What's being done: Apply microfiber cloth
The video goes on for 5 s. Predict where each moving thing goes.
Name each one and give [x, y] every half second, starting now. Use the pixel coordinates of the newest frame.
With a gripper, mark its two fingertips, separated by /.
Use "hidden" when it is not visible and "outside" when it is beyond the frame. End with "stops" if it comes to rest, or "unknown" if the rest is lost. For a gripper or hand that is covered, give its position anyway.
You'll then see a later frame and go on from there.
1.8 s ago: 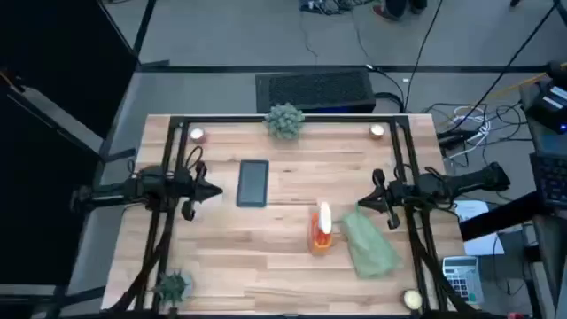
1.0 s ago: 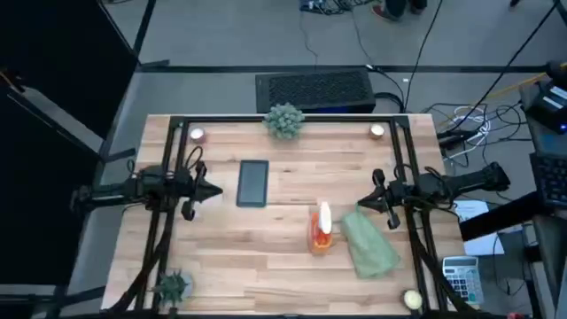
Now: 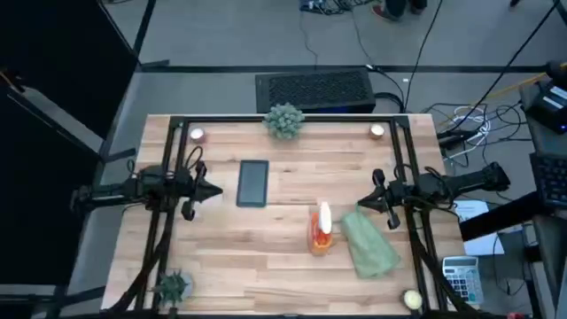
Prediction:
dark tablet: [252, 183] [252, 183] [252, 183] [252, 183] [252, 183] [252, 183] [252, 183] [252, 183] [261, 184] [270, 185] [280, 185]
left gripper: [222, 190]/[222, 191] [222, 190]/[222, 191] [223, 189]/[223, 191] [223, 188]/[223, 190] [223, 187]/[223, 189] [224, 182]/[224, 183] [228, 183]/[228, 185] [230, 183]/[230, 185] [242, 185]/[242, 187] [254, 186]/[254, 188] [266, 188]/[266, 189]
right gripper: [357, 202]/[357, 204] [357, 202]/[357, 204] [357, 202]/[357, 204] [357, 202]/[357, 204] [358, 201]/[358, 203] [368, 164]/[368, 167] [324, 145]/[324, 148] [305, 148]/[300, 154] [297, 162]/[295, 171] [290, 176]/[289, 188] [285, 184]/[288, 196]

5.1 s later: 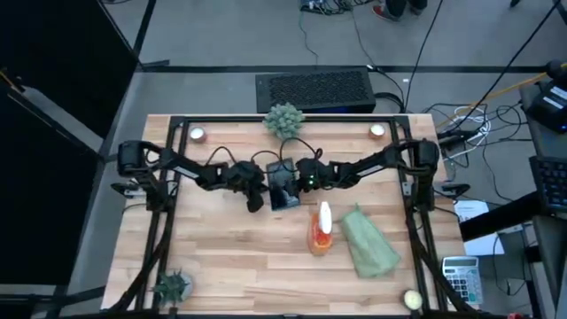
dark tablet: [283, 184] [280, 182] [297, 159] [317, 187] [337, 215] [352, 241] [345, 257] [343, 260] [351, 245] [348, 216] [346, 209]
orange spray bottle: [321, 229] [321, 229] [321, 229] [320, 229] [319, 229] [317, 230] [309, 232] stops
left gripper: [268, 188]/[268, 190] [269, 188]/[269, 190] [264, 180]/[264, 182] [276, 199]/[276, 201] [289, 218]/[289, 220] [299, 233]/[299, 236] [299, 232]/[299, 235] [296, 228]/[296, 231] [291, 220]/[291, 222] [297, 217]/[290, 233] [298, 208]/[292, 232]
right gripper: [285, 184]/[289, 195] [289, 181]/[291, 186] [301, 164]/[303, 167] [323, 191]/[323, 196] [345, 219]/[343, 224] [361, 243]/[358, 249] [355, 254]/[352, 260] [355, 259]/[352, 265] [367, 245]/[364, 251] [359, 218]/[355, 222] [355, 212]/[351, 216]

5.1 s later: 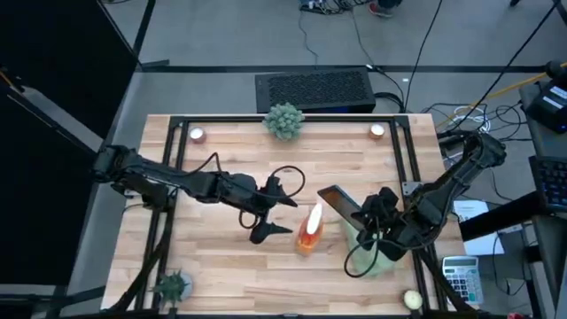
left gripper: [298, 206]/[292, 231] [297, 204]/[293, 229] [297, 201]/[294, 227] [299, 201]/[296, 227] [306, 202]/[300, 229] [312, 203]/[304, 230] [315, 206]/[306, 236] [325, 209]/[315, 237] [324, 207]/[317, 233] [328, 209]/[321, 231] [326, 211]/[321, 230]
right gripper: [355, 212]/[351, 215] [355, 212]/[351, 215] [355, 212]/[351, 215] [355, 212]/[351, 216] [354, 214]/[350, 217] [354, 215]/[350, 218] [353, 216]/[349, 221] [351, 215]/[347, 219] [344, 208]/[341, 212] stops

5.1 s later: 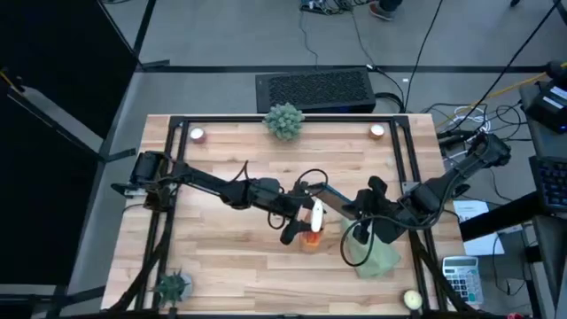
dark tablet: [337, 203] [333, 199] [337, 211] [343, 252] [315, 264] [314, 235] [305, 252] [301, 249] stops
orange spray bottle: [313, 227] [304, 231] [302, 232] [302, 232] [302, 231] [308, 202] stops
left gripper: [326, 212]/[322, 229] [313, 204]/[307, 230] [288, 197]/[285, 223] [265, 200]/[265, 226] [270, 222]/[268, 250] [273, 225]/[272, 253] [291, 235]/[288, 263] [298, 240]/[296, 263] [301, 238]/[298, 257] [304, 236]/[301, 252] [305, 235]/[303, 244]
right gripper: [345, 204]/[341, 207] [343, 201]/[340, 205] [348, 212]/[345, 216] [356, 251]/[354, 257] [327, 263]/[324, 269] [325, 234]/[322, 239] [319, 252]/[316, 256] [314, 250]/[311, 254] [313, 248]/[311, 253] [313, 247]/[311, 252] [317, 244]/[314, 250]

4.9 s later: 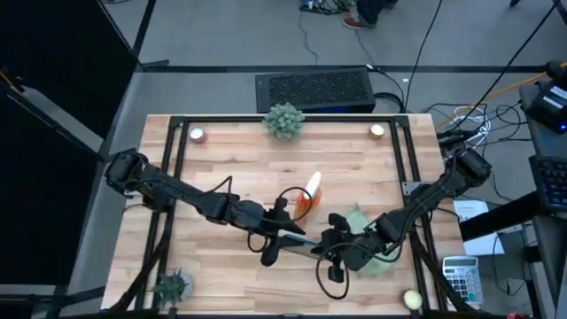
dark tablet: [303, 245] [303, 250] [292, 253] [297, 247] [302, 240] [308, 232] [310, 224] [311, 234] [310, 225] [311, 229] [313, 230]
green microfiber cloth: [369, 245] [369, 245] [368, 244] [359, 239] [334, 240] [308, 241] [297, 240] [301, 246] [303, 237] [322, 229] [297, 244]
left gripper: [306, 233]/[304, 244] [302, 241]/[300, 247] [291, 245]/[290, 250] [294, 240]/[293, 244] [297, 232]/[297, 236] [300, 224]/[300, 229] stops
right gripper: [313, 246]/[310, 252] [333, 236]/[331, 246] [362, 232]/[360, 254] [354, 234]/[349, 244] [332, 236]/[328, 243] [311, 238]/[307, 242] [304, 236]/[301, 239] [311, 245]/[307, 248] [310, 235]/[306, 238] [333, 232]/[330, 235] [303, 242]/[299, 245]

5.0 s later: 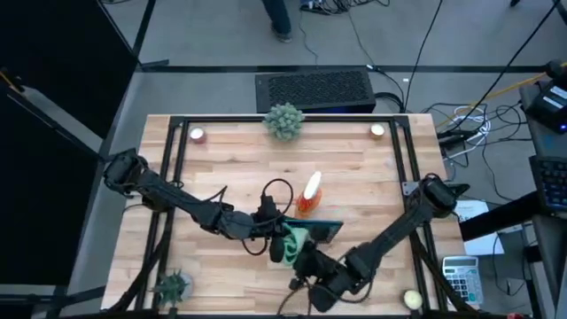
green microfiber cloth: [297, 244] [303, 234] [317, 246] [329, 243] [333, 239] [325, 240] [319, 239] [314, 237] [309, 235] [302, 238] [320, 237]
right gripper: [303, 242]/[299, 245] [313, 235]/[309, 237] [327, 247]/[323, 250] [336, 245]/[332, 248] [337, 242]/[333, 245] [328, 243]/[325, 246] [322, 243]/[318, 246] [318, 241]/[315, 244] [314, 239]/[311, 242] [306, 242]/[303, 244] [323, 243]/[319, 245]

